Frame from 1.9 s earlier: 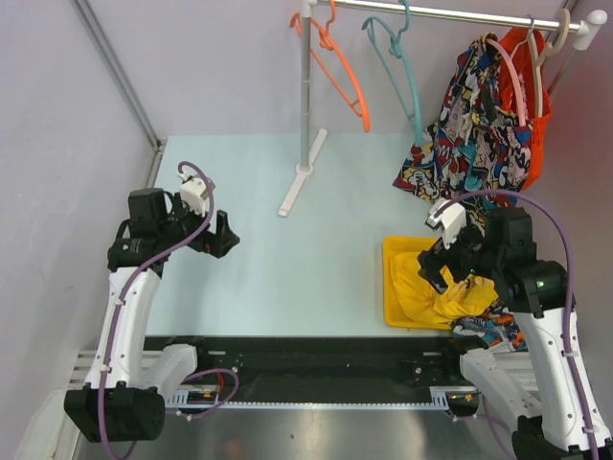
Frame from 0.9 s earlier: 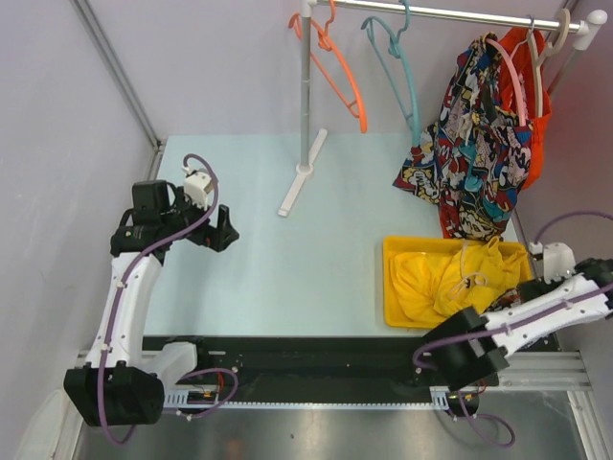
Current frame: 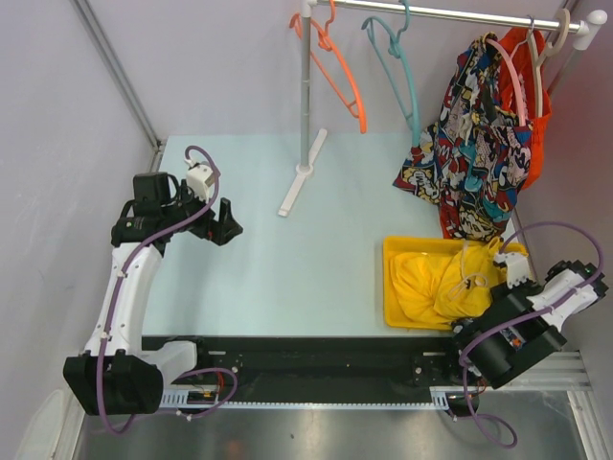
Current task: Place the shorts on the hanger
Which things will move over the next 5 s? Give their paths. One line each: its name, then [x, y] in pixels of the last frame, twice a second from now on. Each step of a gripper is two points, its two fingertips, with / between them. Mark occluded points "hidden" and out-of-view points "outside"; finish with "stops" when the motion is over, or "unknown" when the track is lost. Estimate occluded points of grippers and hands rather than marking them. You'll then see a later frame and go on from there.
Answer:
blue and orange patterned shorts: [492, 324] [507, 312] [526, 283] [544, 232] [487, 212] [383, 232] [317, 263] [288, 266] [283, 266] [283, 266] [261, 248]
robot's left gripper: [217, 215]/[242, 228] [217, 210]/[242, 224] [219, 208]/[243, 222] [219, 205]/[244, 219] [220, 199]/[245, 213] [218, 194]/[244, 210] [168, 195]/[194, 194] [171, 198]/[197, 202] [302, 231]/[308, 261] [365, 236]/[361, 265] [345, 266]/[345, 266]
robot's right gripper: [495, 322]/[511, 315] [532, 301]/[532, 301] [574, 248]/[574, 248] [588, 185]/[588, 185] [527, 145]/[527, 145] [393, 182]/[393, 182] [283, 201]/[283, 201] [266, 242]/[276, 208] [367, 245]/[386, 209] [381, 243]/[404, 211] [389, 241]/[414, 210]

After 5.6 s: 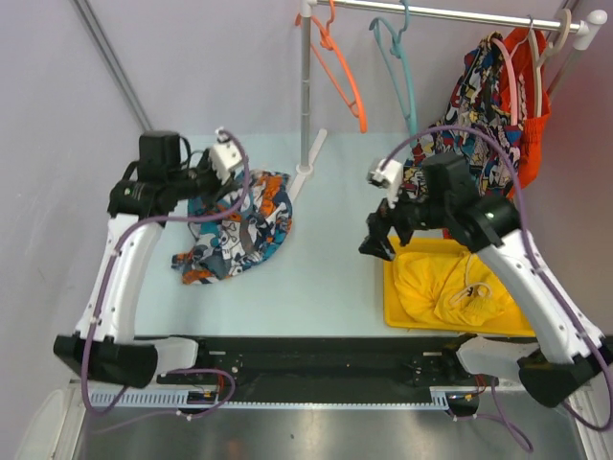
blue and orange patterned shorts: [237, 228] [245, 253] [246, 255] [246, 255] [283, 205] [300, 257] [304, 269] stops
robot's left gripper: [241, 186]/[241, 186] [226, 301]/[226, 301] [223, 310]/[223, 310] [227, 292]/[227, 292] [215, 194]/[216, 195] [222, 245]/[234, 270] [247, 270]/[251, 304] [278, 277]/[278, 312] [305, 249]/[312, 281] [283, 225]/[294, 246] [276, 227]/[289, 256]
robot's right gripper: [360, 249]/[374, 221] [321, 253]/[328, 229] [270, 246]/[274, 217] [278, 233]/[278, 233] [335, 169]/[335, 169] [344, 233]/[344, 233] [355, 261]/[355, 261] [355, 259]/[355, 259] stops

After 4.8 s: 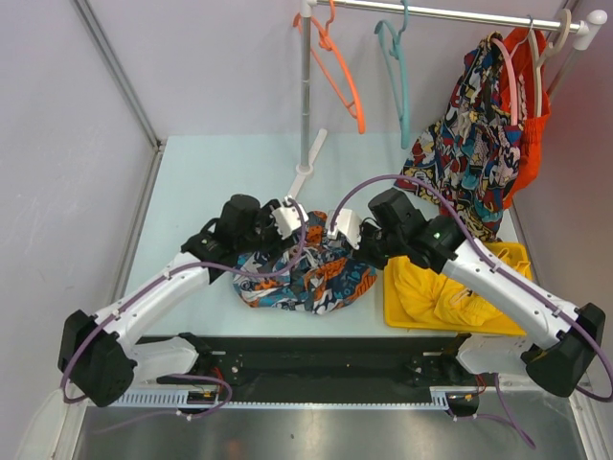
blue and orange patterned shorts: [306, 266] [306, 266] [308, 265] [301, 238] [274, 192] [261, 211] [281, 254] [289, 266] [292, 269] stops
robot's left gripper: [279, 222]/[290, 242] [277, 254]/[283, 289] [293, 286]/[293, 315] [255, 253]/[255, 253] [184, 130]/[184, 130] [195, 144]/[195, 144] [227, 196]/[227, 196] [246, 287]/[246, 288] [245, 275]/[249, 299] [234, 226]/[253, 260] [233, 214]/[256, 247]
robot's right gripper: [355, 258]/[355, 257] [358, 250]/[358, 249] [357, 249]/[357, 249] [362, 239]/[362, 239] [351, 117]/[352, 117] [346, 151]/[346, 151] [349, 199]/[349, 199] [350, 273]/[350, 272] [348, 289]/[351, 259] [360, 214]/[384, 182] [398, 87]/[435, 81]

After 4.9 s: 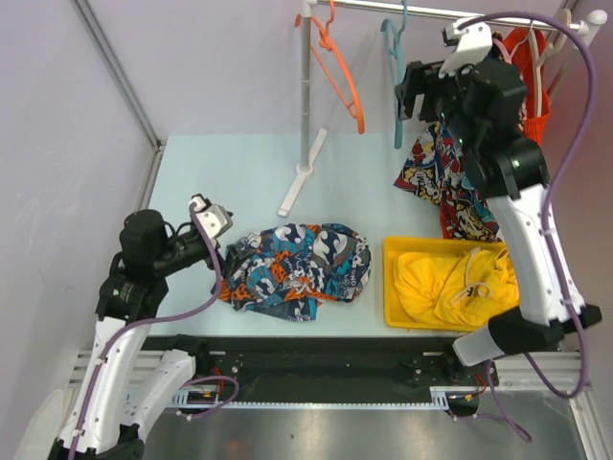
teal hanger: [396, 69] [399, 69] [408, 66] [416, 96] [414, 189] [367, 249] [334, 272] [330, 269] [331, 273] [344, 278] [334, 277]
robot's left gripper: [234, 215]/[256, 248] [231, 215]/[255, 247] [229, 216]/[254, 246] [229, 215]/[254, 245] [236, 222]/[259, 250] [256, 236]/[269, 271] [276, 282]/[276, 282] [272, 279]/[272, 279] [271, 279]/[271, 279] [262, 275]/[265, 301] [256, 293]/[255, 315]
robot's right gripper: [398, 88]/[437, 80] [389, 92]/[414, 89] [406, 87]/[408, 87] [421, 97]/[422, 97] [426, 204]/[428, 203] [389, 271]/[389, 270] [368, 280]/[368, 278] [342, 277]/[344, 244] [310, 257]/[310, 251] [337, 273]/[337, 272] [333, 271]/[333, 271]

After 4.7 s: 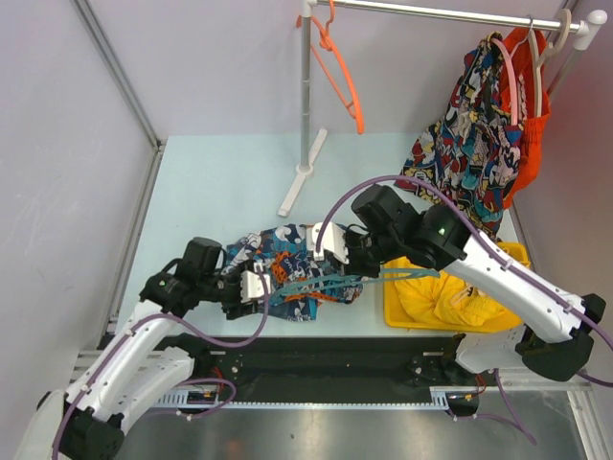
teal hanger: [350, 279] [326, 276] [302, 273] [302, 261] [302, 251] [320, 269] [319, 271] [314, 268] [311, 265] [310, 259] [308, 249]
robot's left gripper: [259, 283]/[260, 309] [255, 298]/[255, 307] [255, 296]/[255, 296] [259, 281]/[260, 299] [260, 272]/[263, 290] [259, 285]/[259, 285] [259, 280]/[259, 280] [261, 272]/[261, 272] [244, 249]/[251, 275] [252, 255]/[255, 268] [258, 266]/[259, 267]
robot's right gripper: [339, 272]/[339, 271] [332, 271]/[332, 270] [332, 264]/[332, 263] [329, 255]/[329, 254] [331, 245]/[331, 244] [336, 262]/[336, 261] [331, 267]/[331, 266] [316, 266]/[316, 265] [309, 260]/[309, 259] [305, 256]/[305, 255] [306, 267]/[310, 233]

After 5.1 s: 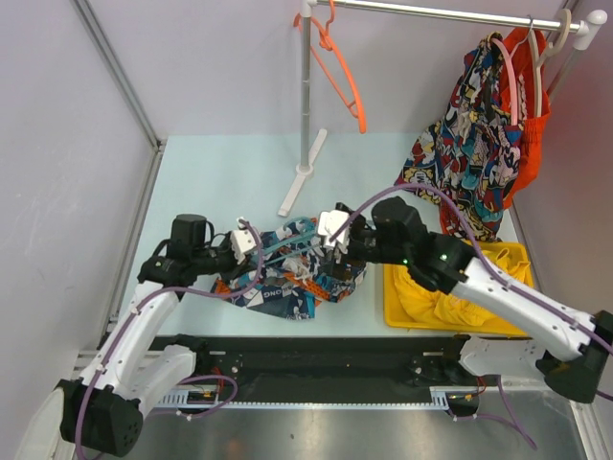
teal hanger: [306, 241] [306, 231] [303, 227] [298, 227] [285, 225] [289, 239] [289, 249] [282, 249] stops
robot's left gripper: [256, 263]/[257, 265] [257, 258]/[258, 260] [255, 259]/[256, 262] [251, 262]/[252, 264] [239, 261]/[240, 263] [233, 271]/[234, 274] [224, 274]/[225, 276] [225, 266]/[226, 268] [222, 261]/[223, 264] [226, 259]/[227, 262] [229, 259]/[230, 262]
robot's right gripper: [318, 267]/[325, 230] [330, 297]/[334, 269] [323, 296]/[326, 270] [350, 267]/[352, 259] [364, 245]/[364, 245] [372, 246]/[372, 246] [371, 242]/[371, 242] [353, 242]/[360, 233] [339, 249]/[348, 220] [307, 262]/[310, 230] [293, 248]/[294, 237]

